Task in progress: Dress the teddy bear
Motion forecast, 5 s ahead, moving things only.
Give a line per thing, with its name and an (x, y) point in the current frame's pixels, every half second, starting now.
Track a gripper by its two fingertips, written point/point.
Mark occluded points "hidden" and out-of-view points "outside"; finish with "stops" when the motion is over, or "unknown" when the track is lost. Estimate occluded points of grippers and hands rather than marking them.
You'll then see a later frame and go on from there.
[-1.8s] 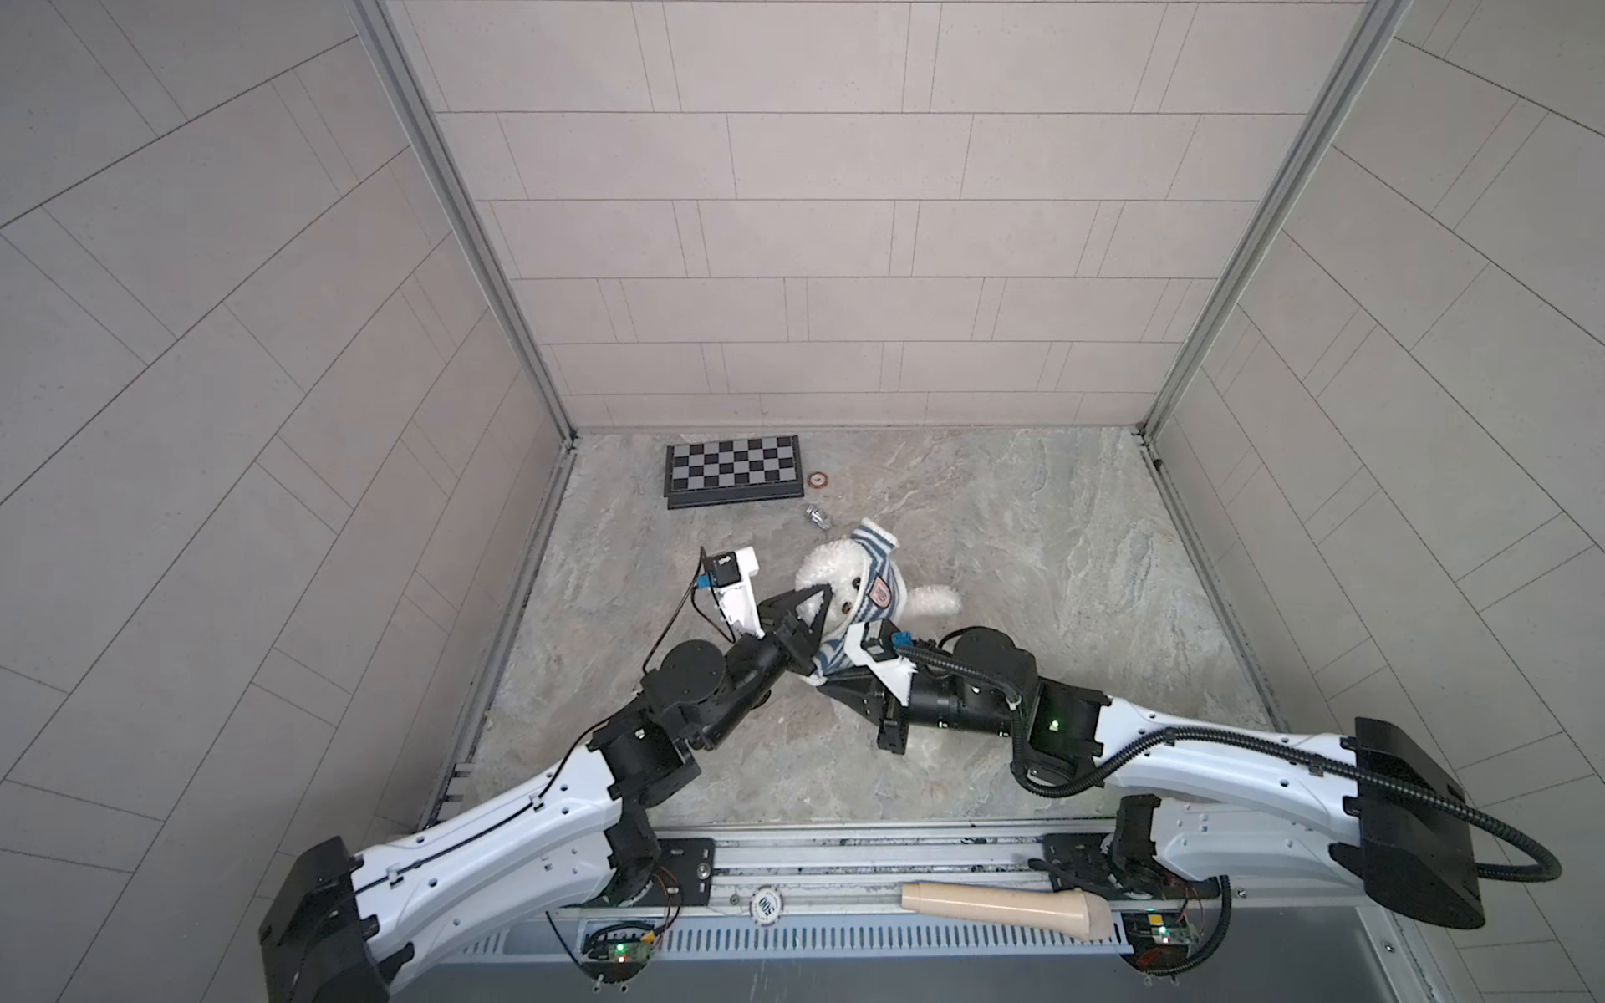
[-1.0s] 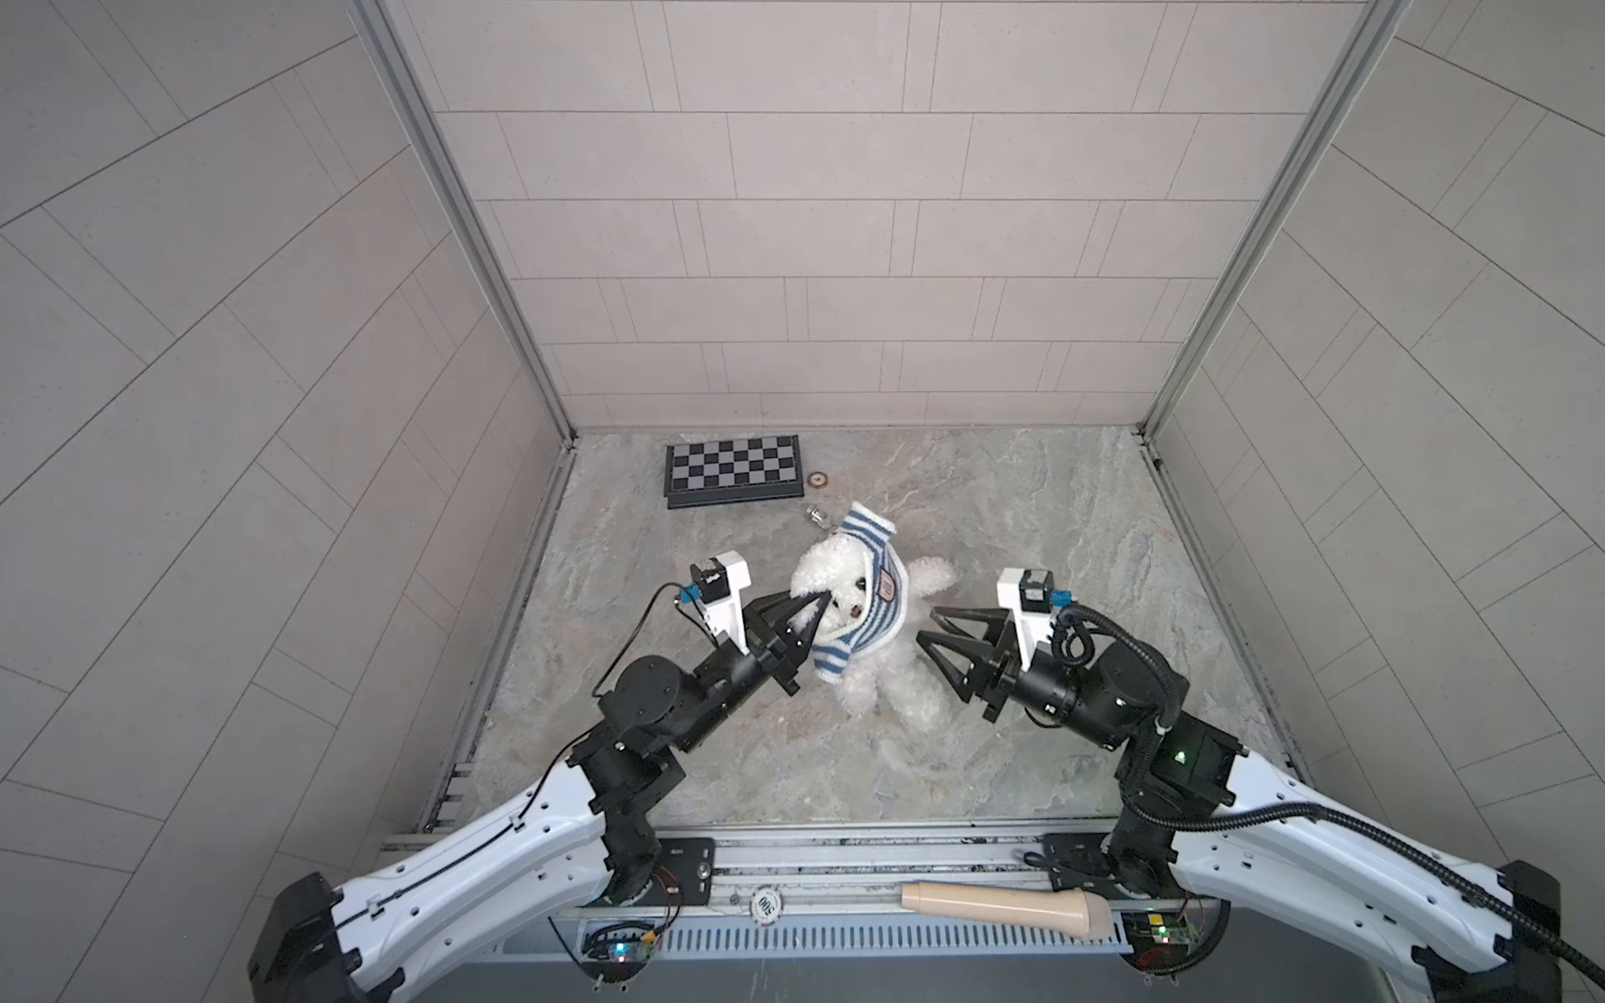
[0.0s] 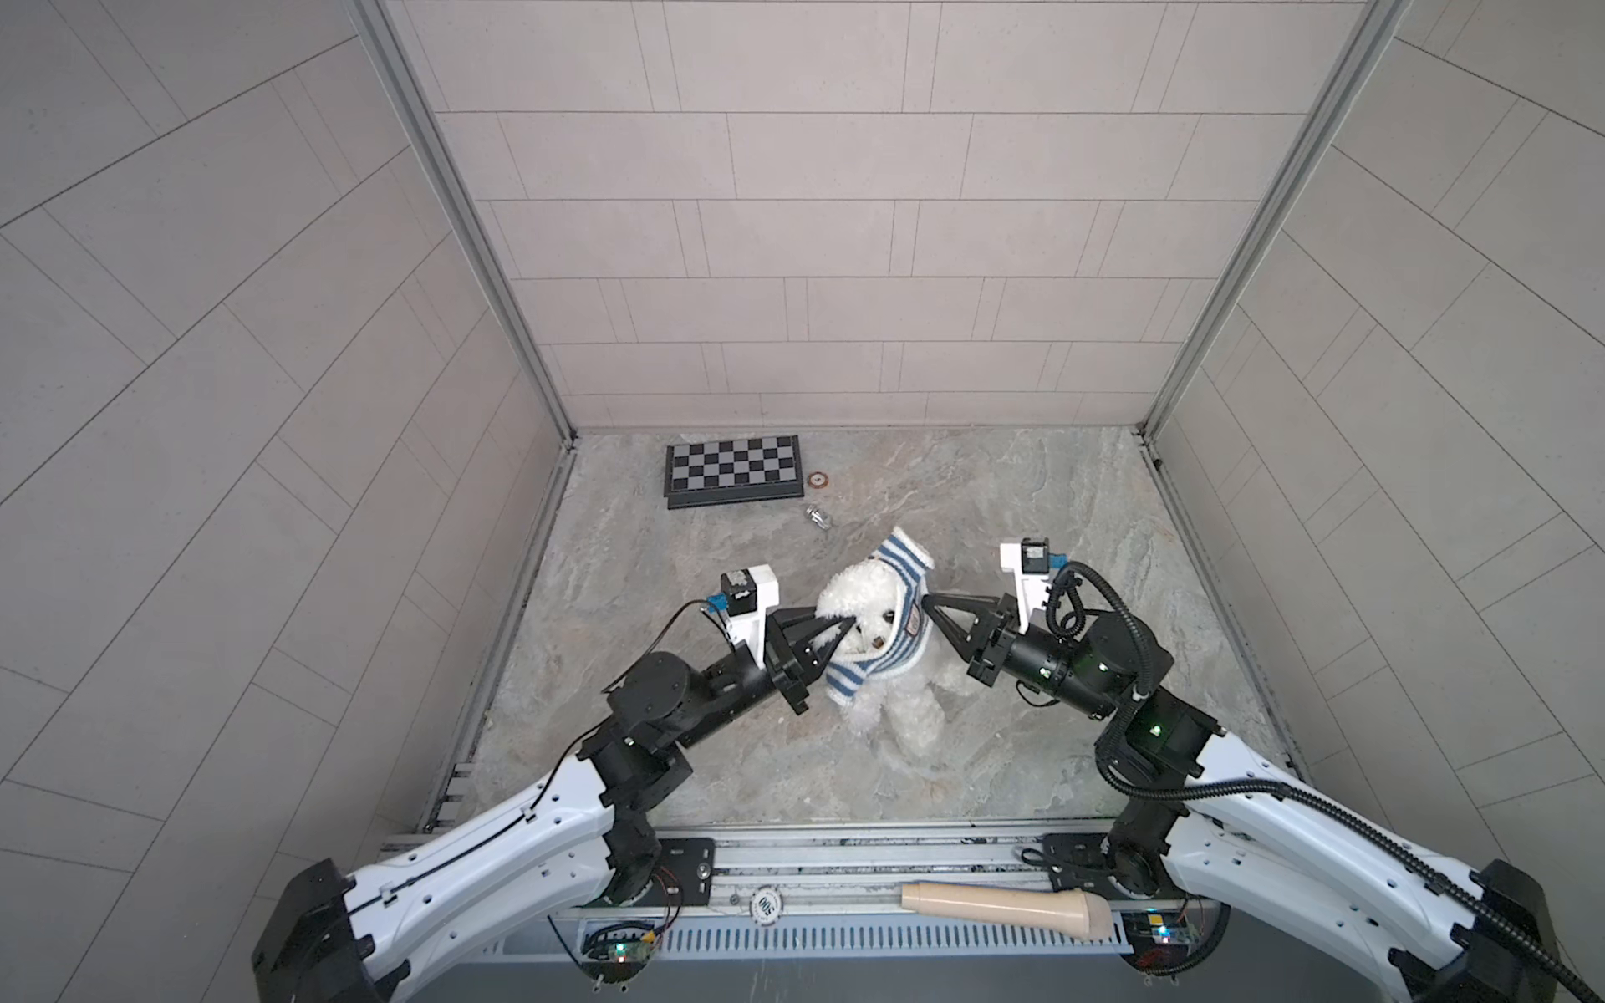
white teddy bear: (885, 642) (887, 661) (888, 680) (888, 686) (890, 665) (890, 667) (890, 671) (888, 676) (886, 689) (881, 678) (870, 655)
blue and white striped sweater: (890, 617) (905, 634) (920, 652) (923, 657) (890, 661) (883, 672) (881, 676) (882, 675) (889, 687) (879, 671) (863, 653)
left gripper: (853, 617)/(853, 624) (854, 633)/(853, 641) (855, 649)/(853, 657) (856, 657)/(853, 665) (862, 661)/(857, 669) (863, 672)/(855, 680) (863, 674)/(855, 682) (859, 668)/(851, 678) (854, 669)/(846, 679) (843, 648)/(839, 658) (830, 618)/(831, 628)
right gripper: (920, 602)/(925, 594) (949, 613)/(954, 607) (978, 624)/(983, 619) (986, 631)/(992, 626) (961, 621)/(977, 611) (943, 622)/(960, 594) (924, 614)/(931, 601) (940, 610)/(945, 602) (953, 615)/(958, 608) (961, 621)/(971, 606) (952, 638)/(967, 615)

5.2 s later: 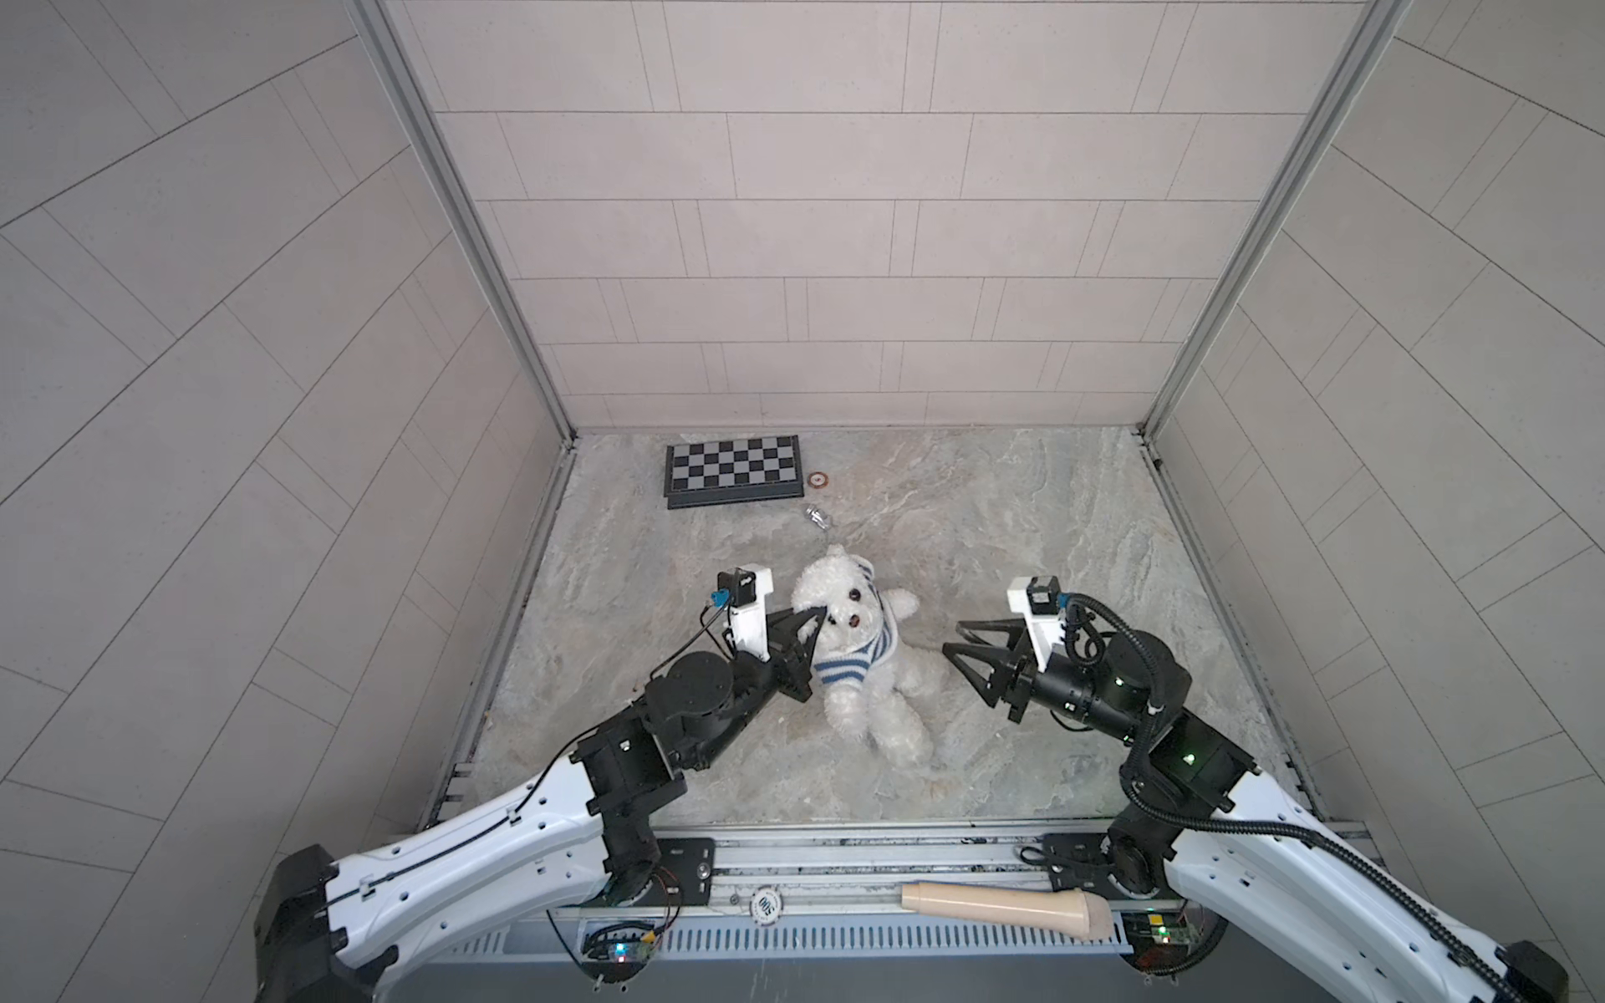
white teddy bear: (863, 644) (860, 626) (860, 622) (859, 623) (855, 630) (859, 617) (866, 601) stops
blue and white striped sweater: (858, 649) (858, 635) (860, 634) (860, 645) (858, 661) (861, 635) (868, 617) (870, 613) (870, 614) (870, 616) (867, 628)
left gripper: (825, 607)/(828, 617) (820, 590)/(828, 598) (822, 587)/(830, 597) (823, 588)/(830, 598) (822, 594)/(829, 603) (817, 588)/(825, 596) stops
right gripper: (940, 649)/(958, 624) (877, 671)/(892, 641) (866, 651)/(878, 635) (852, 675)/(859, 665) (854, 706)/(862, 693) (893, 692)/(905, 665) (891, 652)/(903, 635) (887, 641)/(899, 628) (884, 640)/(893, 630) (876, 644)/(884, 636) (853, 676)/(861, 669)

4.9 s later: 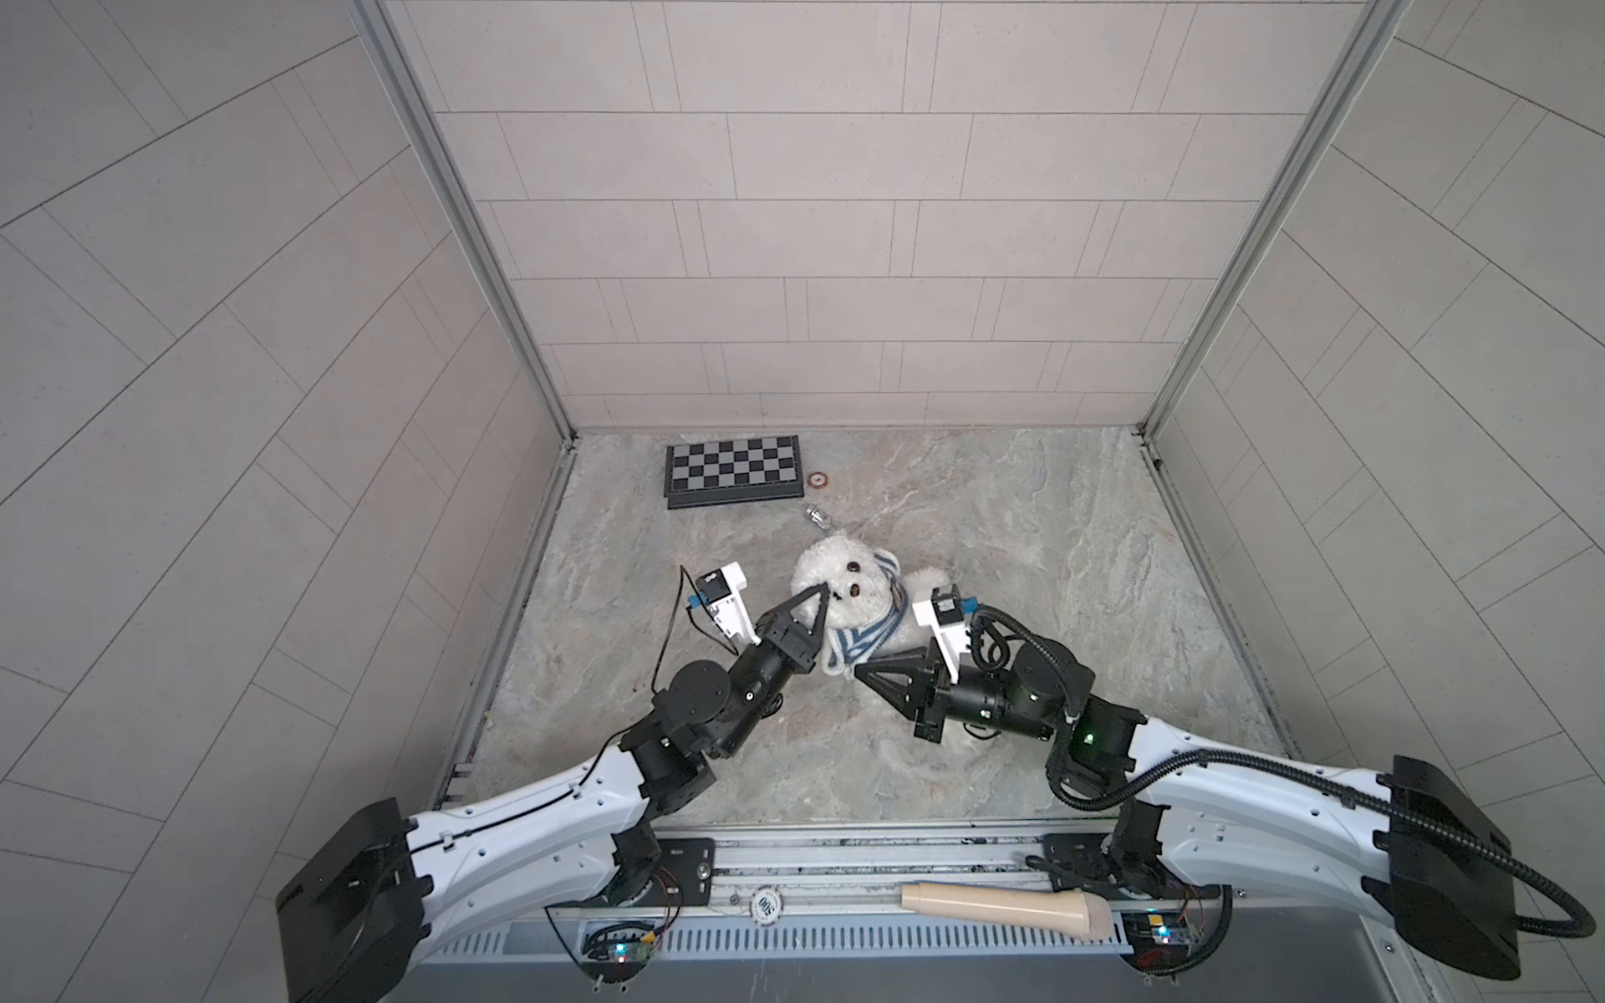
white teddy bear: (873, 607) (870, 609) (870, 617) (868, 619) (870, 619) (888, 604) (885, 619) (893, 686) (890, 704) (893, 702) (905, 654)
blue and white striped sweater: (868, 627) (865, 637) (870, 649) (885, 651) (890, 652) (898, 644) (873, 667) (874, 726) (861, 739) (872, 735) (907, 672)
left gripper: (823, 582)/(830, 589) (818, 577)/(828, 584) (828, 579)/(835, 587) (813, 585)/(821, 592) (810, 587)/(818, 594) (840, 569)/(845, 577) (858, 604)/(855, 612) (877, 674)/(870, 681) (867, 699)/(860, 706) (849, 696)/(847, 705) (828, 651)/(846, 670)
right gripper: (853, 672)/(860, 664) (858, 702)/(865, 695) (875, 712)/(883, 705) (906, 712)/(913, 705) (918, 710)/(925, 702) (918, 700)/(928, 690) (940, 700)/(958, 657) (929, 714)/(955, 642) (919, 736)/(949, 652) (926, 733)/(956, 657) (940, 686)/(972, 634)

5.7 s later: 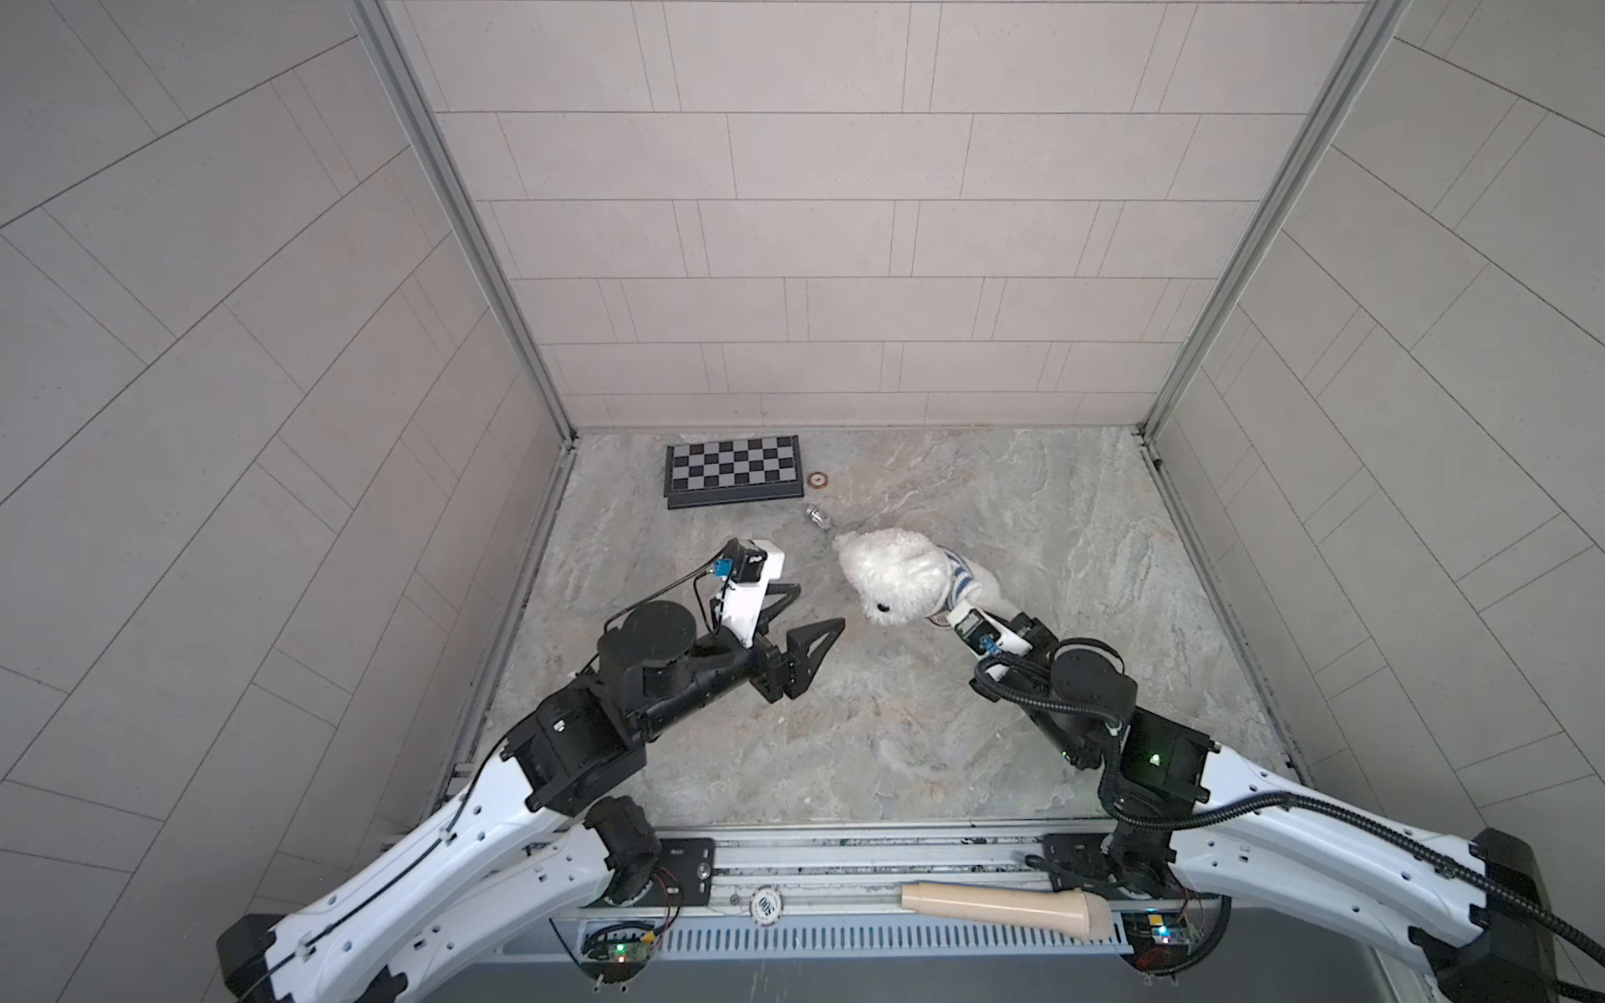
white teddy bear: (923, 587) (927, 585) (928, 590) (923, 599) (913, 609) (891, 622) (880, 646) (882, 658) stops
blue and white striped sweater: (955, 584) (938, 578) (921, 585) (909, 595) (898, 607) (891, 621) (892, 645) (894, 658) stops
left gripper: (800, 589)/(845, 622) (829, 586)/(857, 595) (840, 579)/(856, 585) (837, 583)/(851, 589) (829, 596)/(834, 604) (830, 606)/(831, 616) (837, 627)/(840, 637) (842, 641)/(844, 651) stops
right gripper: (960, 619)/(993, 602) (951, 606)/(967, 594) (942, 607)/(951, 597) (932, 614)/(939, 604) (920, 636)/(931, 614) (938, 637)/(959, 613) (927, 646)/(944, 627) (910, 660)/(919, 647) (912, 670)/(920, 660) stops

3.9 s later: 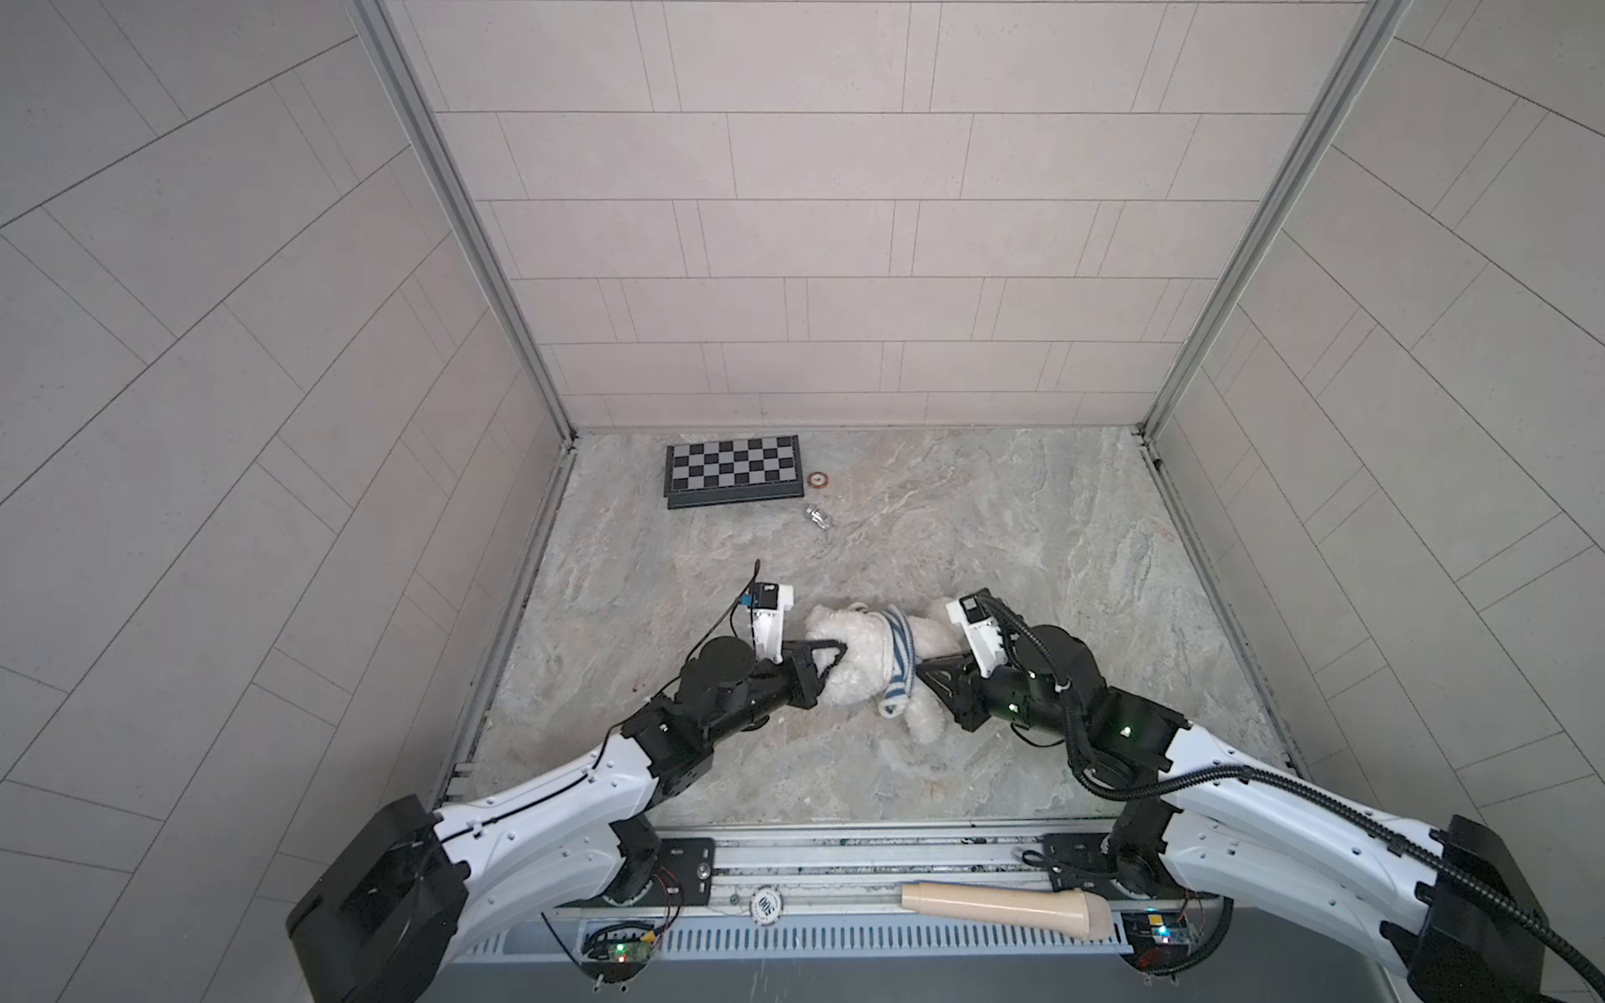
left gripper: (843, 642)/(845, 652) (844, 643)/(846, 652) (845, 644)/(847, 652) (837, 640)/(840, 648) (815, 629)/(820, 637) (810, 632)/(815, 642) (804, 634)/(809, 644) (823, 639)/(828, 649) stops
right gripper: (913, 670)/(920, 659) (911, 672)/(917, 662) (909, 674)/(914, 664) (909, 686)/(914, 677) (910, 715)/(915, 707) (943, 707)/(948, 700) (949, 692)/(954, 685) (946, 690)/(950, 682) (953, 685)/(958, 677) (925, 687)/(940, 664) (922, 670)/(932, 654)

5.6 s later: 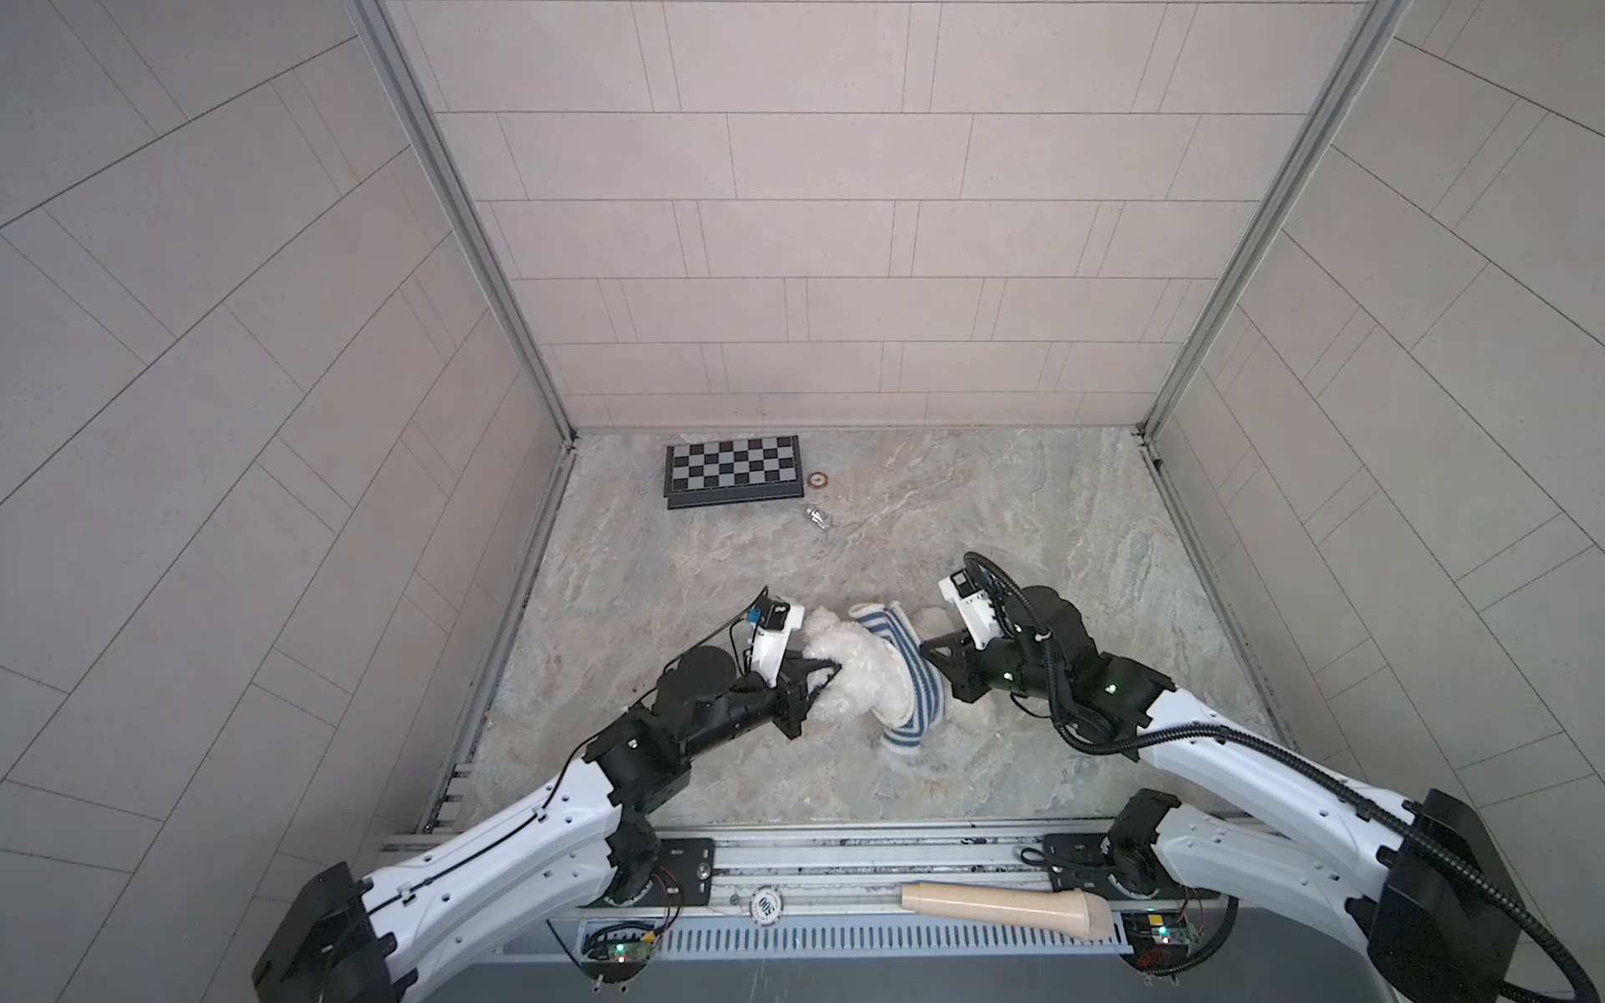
white teddy bear: (878, 670) (878, 668) (878, 672) (867, 657) (853, 641) (831, 627) (822, 626) (819, 620) (818, 617) (839, 611) (893, 597)
blue and white striped sweater: (910, 675) (915, 673) (925, 675) (913, 659) (897, 643) (873, 629) (862, 626) (858, 622) (856, 619) (870, 624) (900, 637)
left gripper: (838, 662)/(840, 670) (835, 662)/(838, 672) (835, 670)/(838, 677) (828, 654)/(831, 662) (818, 636)/(821, 644) (798, 611)/(803, 621) (790, 608)/(795, 615) (788, 599)/(795, 607) (789, 593)/(797, 601) (788, 592)/(804, 602) (777, 594)/(815, 609)
right gripper: (918, 649)/(923, 642) (933, 647)/(938, 639) (958, 647)/(963, 639) (944, 647)/(957, 634) (927, 652)/(949, 626) (889, 672)/(916, 613) (829, 670)/(855, 608) (813, 660)/(832, 603) (808, 651)/(829, 606) (840, 630)/(865, 607) (903, 589)/(915, 582)

